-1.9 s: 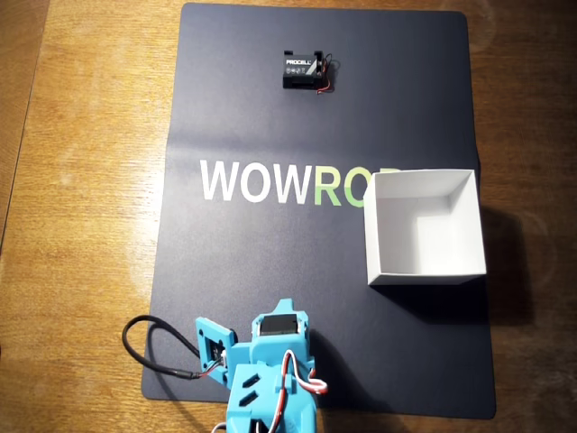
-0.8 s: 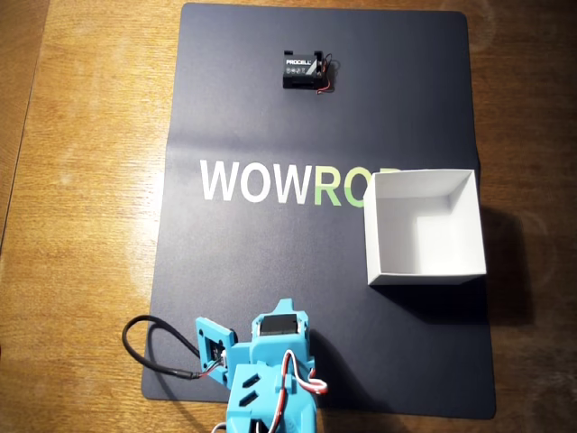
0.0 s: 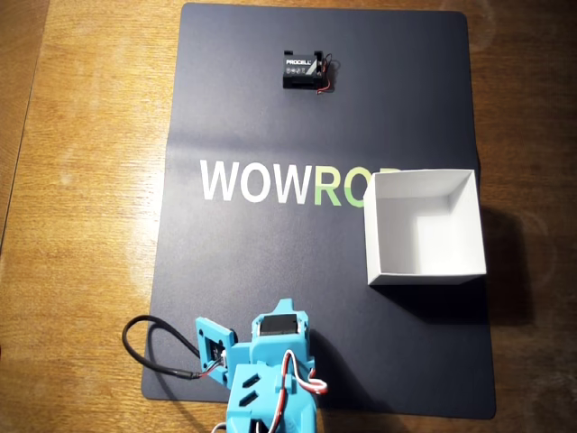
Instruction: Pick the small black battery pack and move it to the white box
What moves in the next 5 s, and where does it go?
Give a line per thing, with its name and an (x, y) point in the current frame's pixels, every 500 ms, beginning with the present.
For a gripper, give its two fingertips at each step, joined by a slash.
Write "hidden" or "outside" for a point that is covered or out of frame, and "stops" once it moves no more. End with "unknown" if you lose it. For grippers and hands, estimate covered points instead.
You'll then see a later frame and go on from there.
blue robot gripper: (286, 300)/(285, 308) (286, 300)/(285, 308) (286, 300)/(285, 308) (286, 296)/(286, 304) (285, 274)/(285, 283) (289, 207)/(289, 223) (296, 141)/(295, 165) (308, 92)/(306, 126) (313, 62)/(311, 101) (313, 54)/(311, 92) (312, 57)/(310, 96)

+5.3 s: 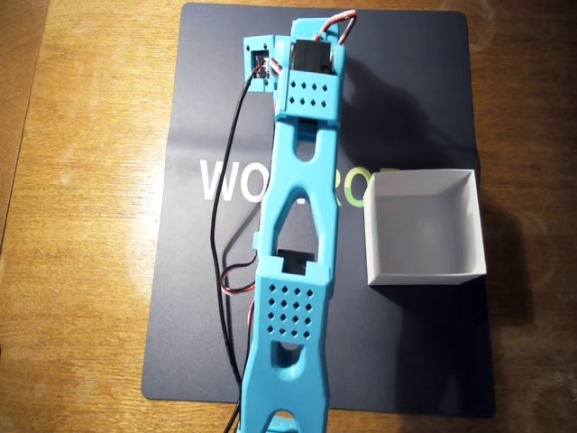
blue robot gripper: (312, 60)/(309, 97) (295, 51)/(298, 89) (288, 45)/(296, 82) (303, 55)/(318, 84) (290, 63)/(317, 76) (276, 56)/(307, 52) (283, 59)/(313, 55) (290, 67)/(320, 63) (291, 65)/(318, 54) (292, 77)/(319, 64) (291, 76)/(317, 60)

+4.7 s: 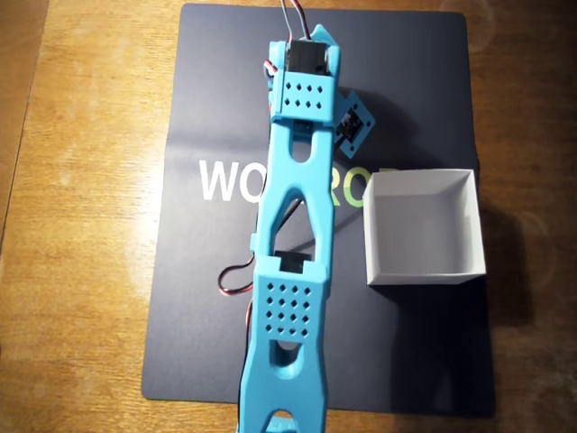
blue robot gripper: (293, 82)/(319, 69) (289, 71)/(316, 54) (283, 78)/(309, 60) (285, 77)/(312, 69) (286, 77)/(315, 78) (283, 67)/(312, 75) (278, 50)/(305, 63) (268, 30)/(292, 48) (249, 5)/(267, 30) (282, 31)/(293, 63) (357, 88)/(363, 122)

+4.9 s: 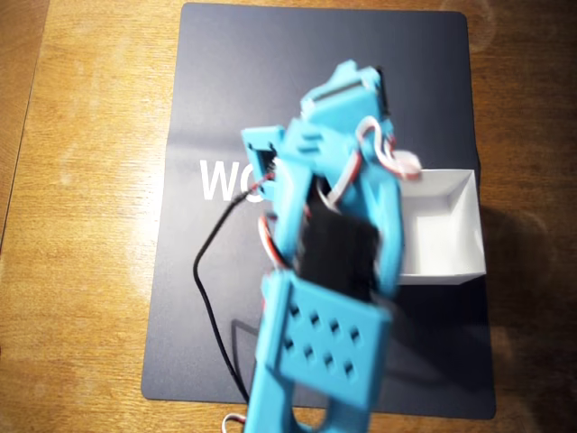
small black battery pack: (353, 97) (390, 153) (423, 202) (434, 217) (439, 215) (433, 212) (411, 203) stops
blue robot gripper: (349, 77)/(356, 110) (389, 134)/(389, 169) (424, 184)/(418, 219) (437, 199)/(428, 234) (442, 196)/(433, 231) (440, 192)/(430, 232) (435, 182)/(425, 236) (393, 140)/(386, 195) (313, 113)/(312, 170) (296, 170)/(295, 224) (287, 204)/(285, 257)

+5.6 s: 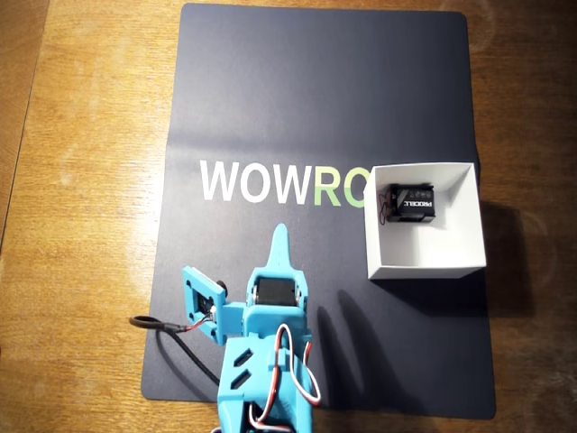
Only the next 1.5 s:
blue robot gripper: (281, 225)/(279, 278) (283, 251)/(281, 298) (283, 264)/(281, 309) (282, 285)/(281, 308)

